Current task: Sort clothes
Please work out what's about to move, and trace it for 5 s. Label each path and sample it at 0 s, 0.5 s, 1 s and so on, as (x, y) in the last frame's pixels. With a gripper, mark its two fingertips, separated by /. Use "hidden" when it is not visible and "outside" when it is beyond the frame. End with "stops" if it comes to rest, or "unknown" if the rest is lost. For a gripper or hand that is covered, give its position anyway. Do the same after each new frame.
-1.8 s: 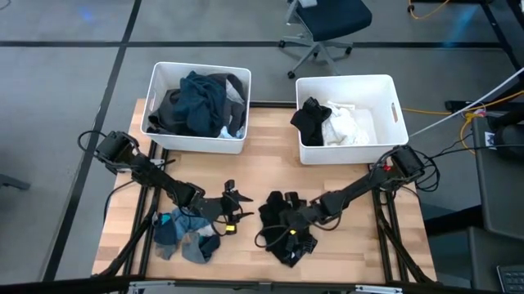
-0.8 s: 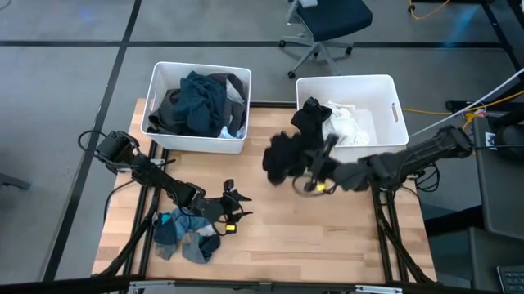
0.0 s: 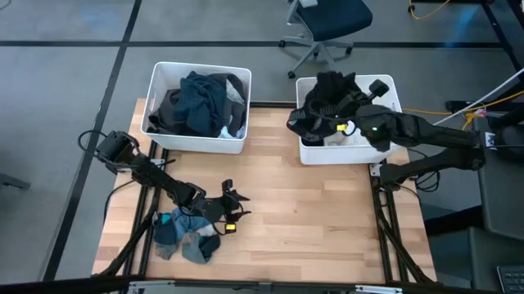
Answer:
black garment: (329, 102) (335, 114) (341, 125) stops
blue sock: (193, 220) (193, 220) (193, 220) (193, 220) (193, 220) (193, 220) (195, 219) (201, 214) (207, 209) (229, 166) (225, 117)
robot's left gripper: (250, 201)/(251, 212) (250, 201)/(251, 212) (250, 201)/(251, 212) (250, 200)/(252, 210) (255, 201)/(255, 212) (209, 210)/(211, 221) (204, 215)/(207, 224) (208, 220)/(208, 220) (225, 209)/(225, 209) (234, 161)/(234, 162) (216, 93)/(217, 94)
robot's right gripper: (344, 87)/(345, 86) (353, 111)/(353, 111) (348, 114)/(358, 106) (321, 142)/(327, 129) (297, 198)/(296, 183) (283, 209)/(281, 194) stops

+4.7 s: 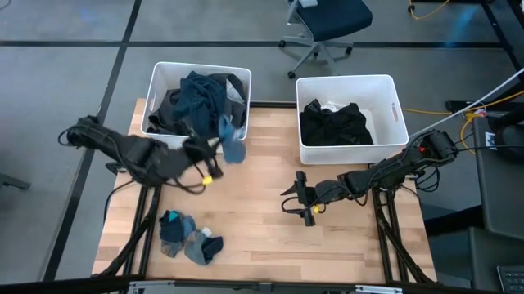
blue sock: (231, 141) (222, 101) (231, 100) (232, 104) (233, 108) (234, 112) stops
blue sock: (184, 225) (184, 225) (184, 225) (184, 225) (184, 225) (184, 225) hidden hidden hidden hidden (212, 211)
robot's left gripper: (227, 133)/(227, 134) (216, 74)/(217, 75) (220, 76)/(222, 77) (220, 96)/(227, 102) (222, 130)/(225, 138) (208, 191)/(210, 199) (198, 215)/(198, 224) (191, 221)/(189, 230) (188, 224)/(187, 227) (190, 225)/(190, 225) (212, 213)/(212, 214)

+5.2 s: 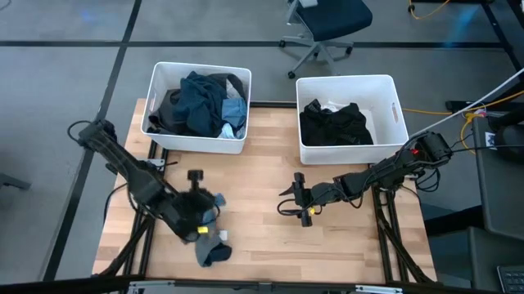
blue sock: (212, 211) (218, 157) (209, 117) (209, 107) (211, 116) stops
robot's left gripper: (217, 199)/(217, 199) (219, 148)/(219, 149) (203, 96)/(204, 97) (205, 86)/(206, 87) (215, 107)/(218, 110) (208, 106)/(216, 113) (215, 136)/(219, 146) (216, 182)/(219, 193) (205, 203)/(209, 213) (193, 209)/(198, 218) (194, 214)/(199, 223)

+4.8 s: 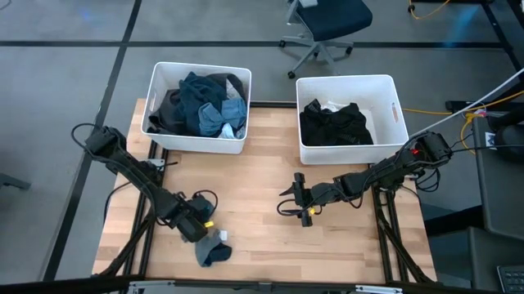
navy sock with turquoise toe: (198, 213) (199, 212) (199, 212) (212, 190) (205, 131) (184, 101) (178, 105) (174, 109) (172, 113) stops
grey sock with blue toe: (196, 224) (196, 224) (196, 224) (209, 220) stops
robot's left gripper: (195, 215)/(200, 224) (196, 217)/(199, 222) (196, 217)/(196, 218) (215, 195)/(215, 196) (202, 128)/(203, 129) (175, 99)/(176, 99) (171, 103)/(172, 104) (173, 107)/(180, 111) (212, 146)/(215, 153) (232, 199)/(233, 207) (229, 234)/(230, 243)

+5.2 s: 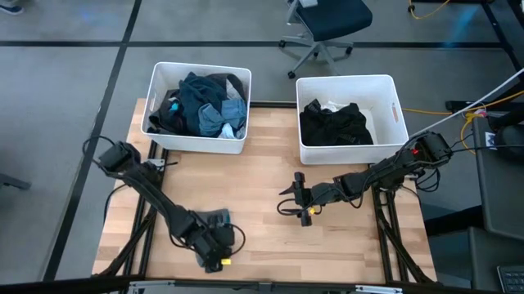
navy sock with purple toe: hidden hidden hidden hidden hidden (208, 135) hidden hidden hidden (165, 102) (165, 102)
robot's left gripper: (229, 242)/(229, 251) (224, 247)/(224, 256) (220, 248)/(220, 249) (230, 239)/(230, 239) (235, 188)/(235, 189) (194, 103)/(195, 103) (162, 82)/(164, 82) (162, 84)/(172, 87) (199, 106)/(205, 112) (220, 152)/(222, 160) (227, 191)/(229, 200)

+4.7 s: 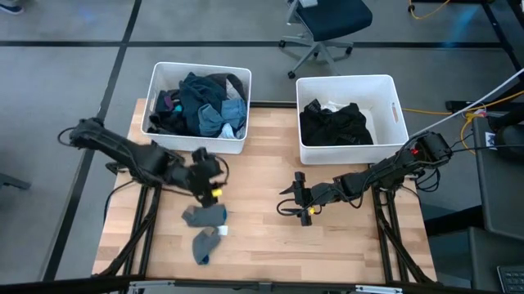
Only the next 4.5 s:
grey sock with blue toe: (205, 216) (205, 216) (205, 216) hidden hidden (228, 187) (197, 132) (169, 88) (166, 91) hidden
robot's left gripper: (224, 171)/(226, 180) (226, 200)/(227, 209) (217, 211)/(218, 219) (219, 214)/(220, 220) (223, 212)/(223, 212) (235, 186)/(235, 186) (212, 115)/(213, 116) (172, 82)/(172, 82) (169, 85)/(171, 86) (171, 91)/(180, 95)

